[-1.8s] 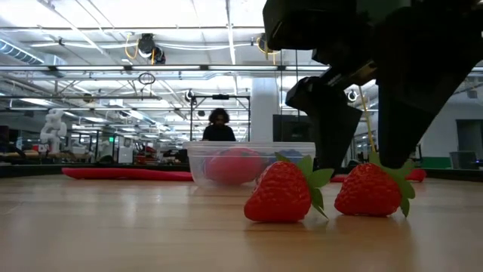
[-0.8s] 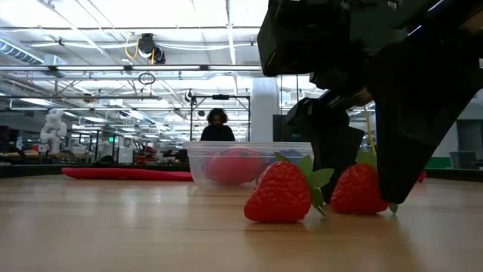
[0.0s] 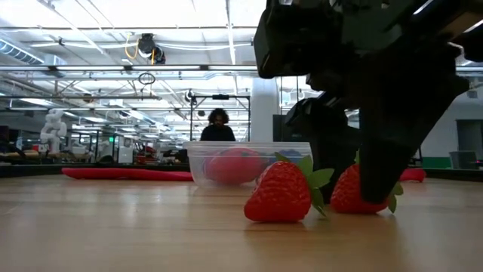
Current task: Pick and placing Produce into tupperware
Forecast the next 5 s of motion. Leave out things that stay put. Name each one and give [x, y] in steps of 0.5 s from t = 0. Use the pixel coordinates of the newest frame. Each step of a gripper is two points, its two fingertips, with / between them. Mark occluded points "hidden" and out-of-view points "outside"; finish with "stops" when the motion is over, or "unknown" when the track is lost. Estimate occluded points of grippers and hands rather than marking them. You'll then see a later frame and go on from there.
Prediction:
red toy strawberry: [363, 187] [358, 187] [371, 179] [289, 94] [260, 113] [264, 133] [262, 152] [258, 155] [256, 159] [255, 165] [255, 165]
robot's right gripper: [371, 204]/[332, 205] [365, 205]/[338, 206] [371, 188]/[344, 192] [283, 93]/[272, 104] [253, 112]/[251, 118] [261, 133]/[259, 137] [259, 150]/[257, 153] [252, 145]/[250, 148] [250, 144]/[249, 147] [248, 142]/[247, 147] [242, 89]/[233, 99]

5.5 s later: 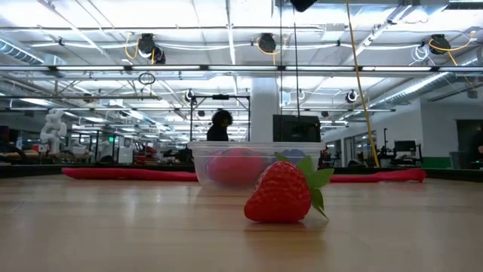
robot's right gripper: outside outside outside/[271, 29] outside/[288, 34] [314, 80]/[282, 111] [320, 159]/[280, 172] [306, 158]/[269, 170] [298, 155]/[262, 168] [310, 215]/[272, 213] [300, 210]/[266, 210] [298, 209]/[264, 209]

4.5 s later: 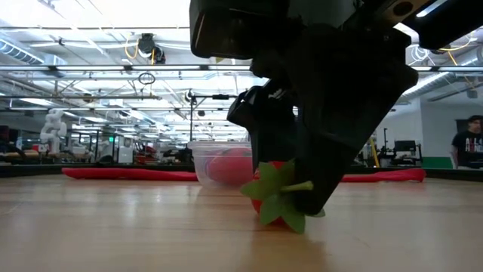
red toy strawberry: [281, 194] [277, 193] [272, 192] [265, 137] [254, 102] [248, 96] [260, 128] [255, 129] [257, 132] [259, 136] [263, 145]
robot's right gripper: [300, 210]/[266, 210] [298, 209]/[264, 209] [290, 208]/[267, 209] [282, 188]/[261, 192] [273, 82]/[261, 92] [258, 108]/[254, 111] [268, 135]/[265, 137] [260, 136]/[257, 137] [264, 137]/[260, 139] [265, 139]/[262, 140] [269, 150]/[266, 150]

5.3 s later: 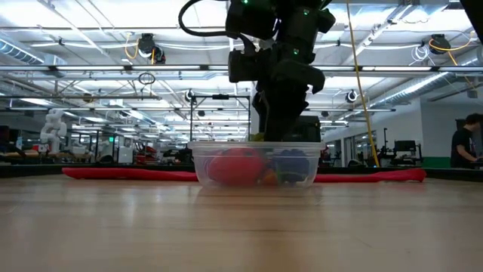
robot's left gripper: outside outside outside outside outside [182, 24]/[154, 2] [164, 24]/outside [167, 33]/[133, 8] [174, 45]/[143, 14] [157, 42]/[113, 9] [114, 59]/[37, 35]
robot's right gripper: [267, 150]/[263, 150] [267, 149]/[263, 150] [260, 126]/[257, 130] [279, 7]/[265, 35] outside outside outside outside outside outside outside

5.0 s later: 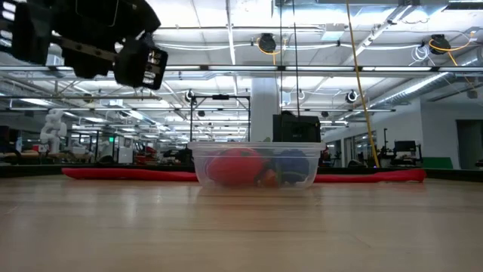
robot's left gripper: [114, 59]/[37, 35] [103, 93]/[17, 78] [82, 120]/outside [79, 133]/outside [22, 118]/outside [58, 134]/outside [2, 143]/outside outside outside outside outside

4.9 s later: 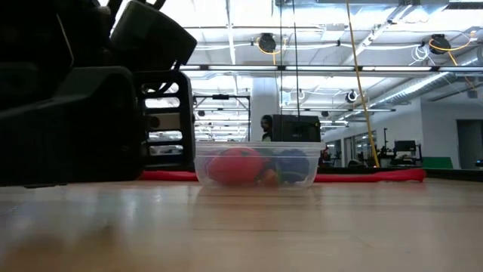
robot's left gripper: outside outside outside outside outside outside outside outside outside outside [11, 249]/outside

